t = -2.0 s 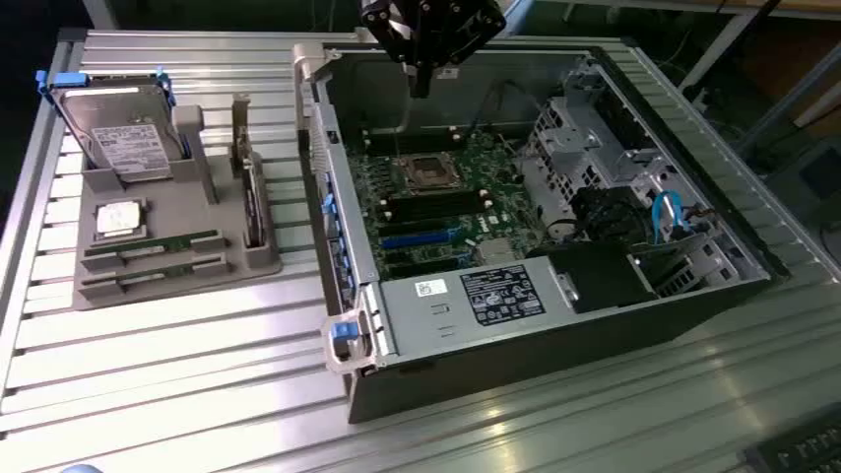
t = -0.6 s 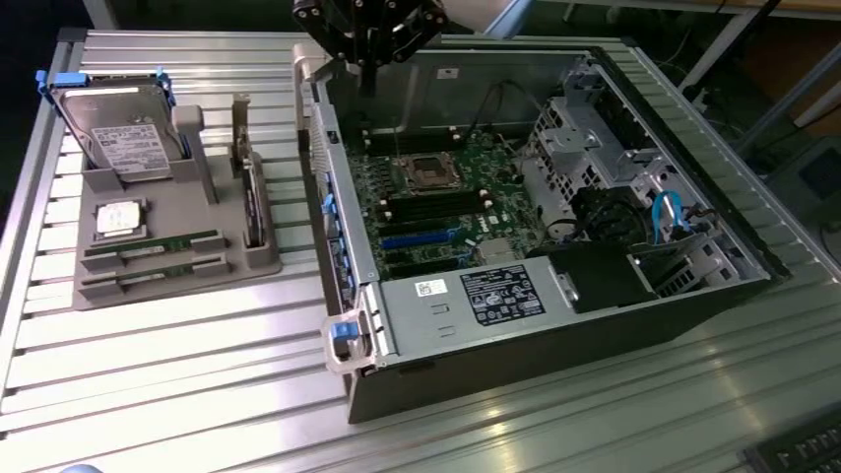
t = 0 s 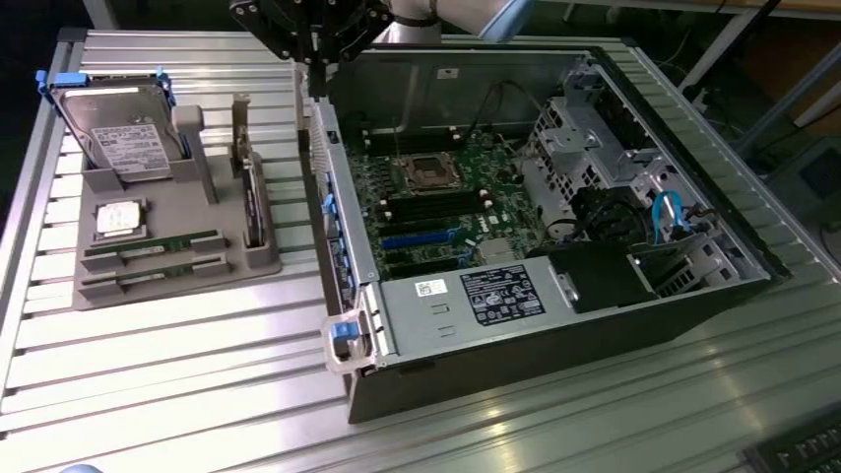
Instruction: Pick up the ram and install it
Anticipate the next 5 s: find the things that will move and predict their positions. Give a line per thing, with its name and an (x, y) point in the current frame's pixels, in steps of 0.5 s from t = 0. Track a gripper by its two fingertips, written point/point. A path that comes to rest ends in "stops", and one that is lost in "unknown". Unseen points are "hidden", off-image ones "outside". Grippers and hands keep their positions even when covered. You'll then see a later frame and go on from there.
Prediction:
black two-finger gripper: (313, 96)/(322, 96) (261, 95)/(271, 95) (223, 95)/(234, 95) (195, 95)/(206, 95) (170, 98)/(182, 97) (145, 101)/(157, 100) (120, 103)/(132, 102) (95, 106)/(108, 105) (97, 117)/(110, 116) (97, 123)/(110, 121) (97, 125)/(110, 124)

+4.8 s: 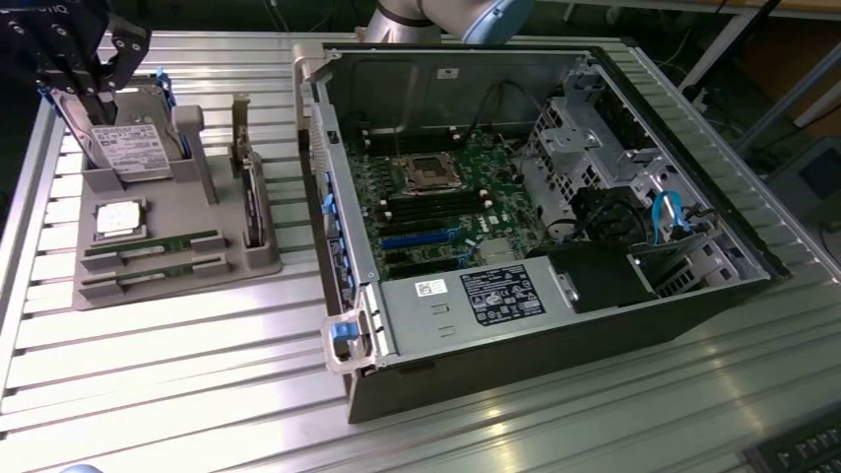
black two-finger gripper: (97, 125)/(110, 124) (97, 125)/(110, 124) (97, 125)/(110, 124) (90, 124)/(118, 123) (87, 127)/(125, 125) (92, 135)/(129, 134) (94, 139)/(130, 136) (95, 142)/(131, 137) (96, 145)/(131, 138) stops

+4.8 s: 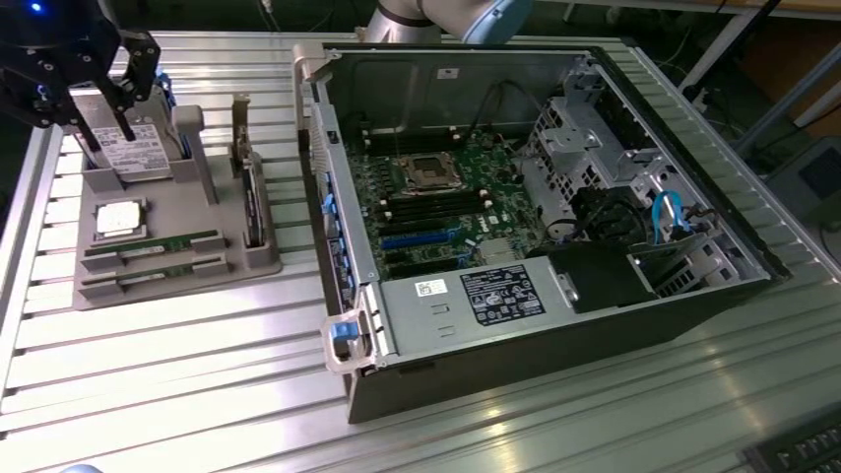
black two-finger gripper: (97, 150)/(131, 139) (99, 152)/(130, 139) (100, 154)/(129, 138) (101, 156)/(127, 138) (102, 158)/(125, 137) (103, 160)/(121, 137) (103, 160)/(116, 137) (103, 161)/(110, 138) (102, 165)/(107, 141) (101, 171)/(106, 146) (101, 176)/(105, 152)

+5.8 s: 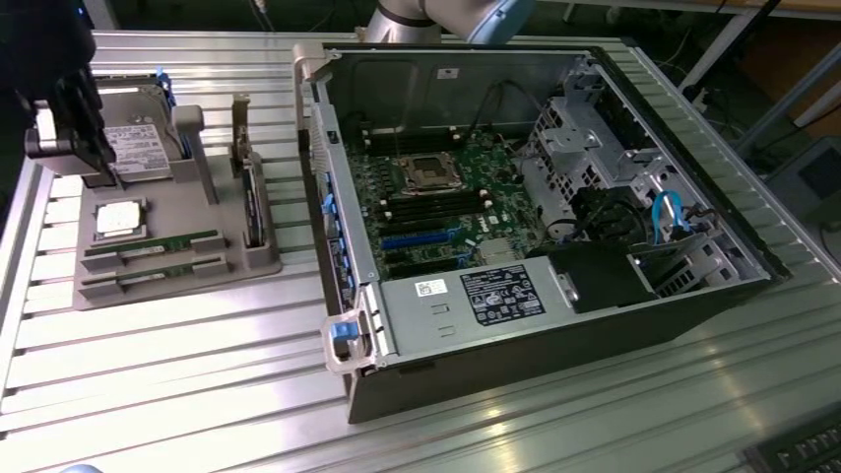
black two-finger gripper: (100, 185)/(104, 160) (99, 203)/(103, 178) (104, 218)/(108, 192) (106, 223)/(110, 196) (108, 226)/(112, 199) (111, 230)/(115, 204) (114, 235)/(117, 208) (117, 239)/(120, 213) (120, 244)/(123, 217) (123, 246)/(125, 220) (126, 249)/(128, 223)

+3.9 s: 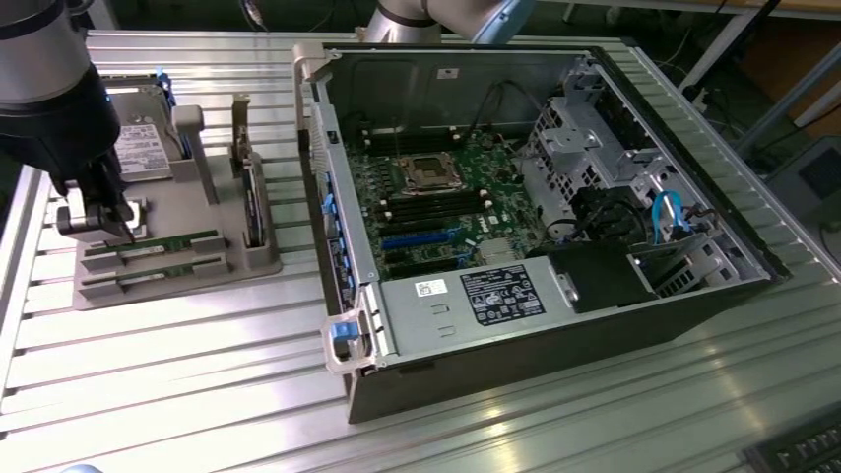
black two-finger gripper: (120, 243)/(122, 217) (123, 246)/(125, 220) (125, 248)/(127, 223) (128, 251)/(130, 226) (131, 254)/(133, 229) (134, 259)/(136, 233) (137, 263)/(138, 237) (139, 265)/(140, 239) (140, 268)/(142, 241) (144, 277)/(145, 250) (148, 284)/(148, 257)

